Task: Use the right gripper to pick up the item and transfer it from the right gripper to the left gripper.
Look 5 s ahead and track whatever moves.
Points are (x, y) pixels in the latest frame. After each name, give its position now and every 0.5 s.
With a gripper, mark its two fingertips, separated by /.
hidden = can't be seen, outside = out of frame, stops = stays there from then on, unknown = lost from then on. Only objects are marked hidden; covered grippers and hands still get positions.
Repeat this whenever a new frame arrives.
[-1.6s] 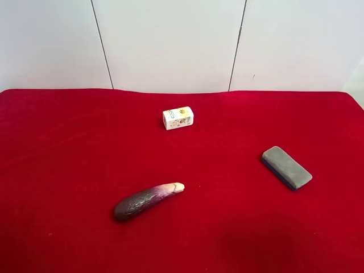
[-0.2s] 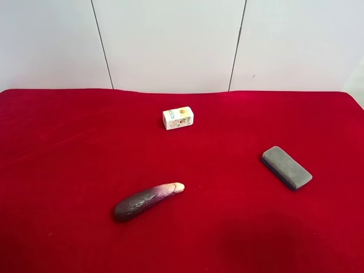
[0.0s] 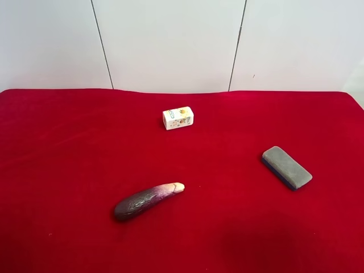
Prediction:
right gripper: outside outside outside (354, 197)/(363, 188) (340, 183)/(355, 170) (316, 180)/(339, 162) (300, 182)/(326, 162) (285, 186)/(314, 163) (279, 187)/(309, 164) (278, 182)/(303, 163) (280, 176)/(297, 163)

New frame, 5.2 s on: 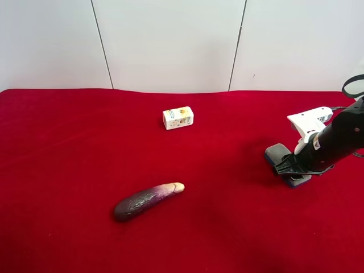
gray and blue board eraser: (288, 165) (283, 154) (242, 105) (180, 67) (157, 66) (161, 59) (173, 50) stops
right gripper: (280, 174)/(296, 163) (275, 163)/(290, 152) (241, 121)/(257, 110) (181, 92)/(200, 72) (159, 92)/(178, 71) (160, 84)/(181, 67) (169, 73)/(191, 60) stops

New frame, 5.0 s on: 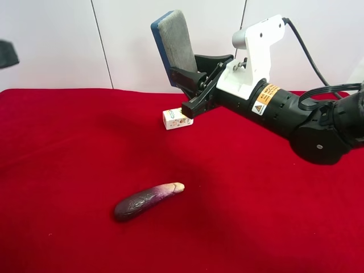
left gripper: (16, 55)/(6, 49) (73, 33)/(59, 29) (140, 32)/(119, 27) (179, 45)/(152, 38) (204, 40)/(171, 33) (215, 38)/(177, 32) (202, 40)/(181, 33) (193, 40)/(184, 34) stops

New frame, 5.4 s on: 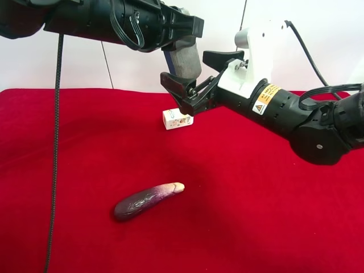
gray and blue board eraser: (180, 47) (180, 47) (180, 47) (180, 47) (180, 47) (180, 47) (180, 47) (180, 47) (159, 63) (122, 90) (113, 110)
left gripper: (195, 40)/(186, 34) (195, 40)/(186, 34) (195, 40)/(186, 34) (195, 40)/(186, 34) (195, 40)/(186, 34) (195, 40)/(186, 34) (195, 40)/(186, 34) (195, 40)/(186, 34) (174, 55)/(166, 49) (136, 83)/(131, 77) (127, 104)/(121, 98)

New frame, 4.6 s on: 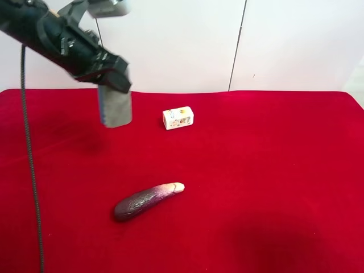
gray and blue board eraser: (114, 96) (113, 114) (112, 132) (112, 143) (114, 145) (115, 147) stops
left gripper: (129, 89)/(123, 82) (127, 108)/(120, 102) (125, 128)/(117, 122) (124, 136)/(112, 131) (126, 130)/(106, 125) (128, 124)/(100, 119) outside outside outside outside outside

